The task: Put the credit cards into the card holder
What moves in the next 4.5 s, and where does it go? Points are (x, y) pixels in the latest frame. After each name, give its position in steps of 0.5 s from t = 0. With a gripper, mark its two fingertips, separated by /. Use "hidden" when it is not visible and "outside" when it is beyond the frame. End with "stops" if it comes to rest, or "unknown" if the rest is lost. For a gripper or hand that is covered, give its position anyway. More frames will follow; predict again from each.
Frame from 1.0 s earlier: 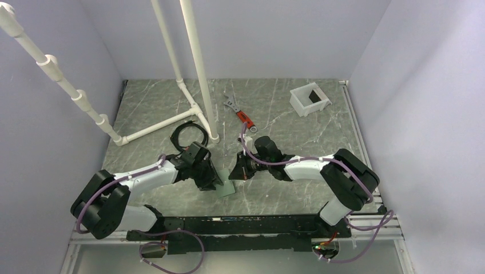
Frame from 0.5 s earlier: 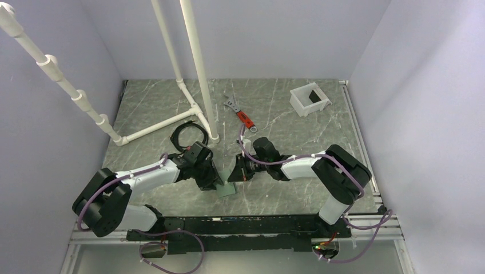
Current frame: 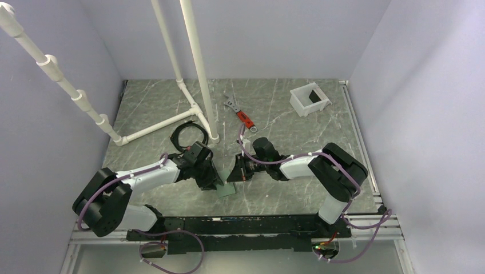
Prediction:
green card holder: (224, 183) (224, 183) (224, 183) (224, 184) (224, 184) (226, 182) (226, 179) (215, 175) (199, 166) (184, 159)
robot's left gripper: (216, 187)/(223, 184) (217, 187)/(223, 184) (216, 187)/(222, 184) (217, 187)/(221, 185) (216, 187)/(220, 185) (208, 188)/(219, 182) (203, 183)/(218, 176) (193, 165)/(209, 159) (180, 153)/(198, 148) (159, 118)/(180, 118)
robot's right gripper: (227, 180)/(227, 180) (226, 181)/(226, 181) (225, 181)/(225, 181) (223, 185)/(223, 185) (222, 185)/(222, 185) (221, 175)/(224, 175) (226, 172)/(239, 170) (213, 176)/(219, 177) (202, 161)/(216, 158) (271, 119)/(296, 110)

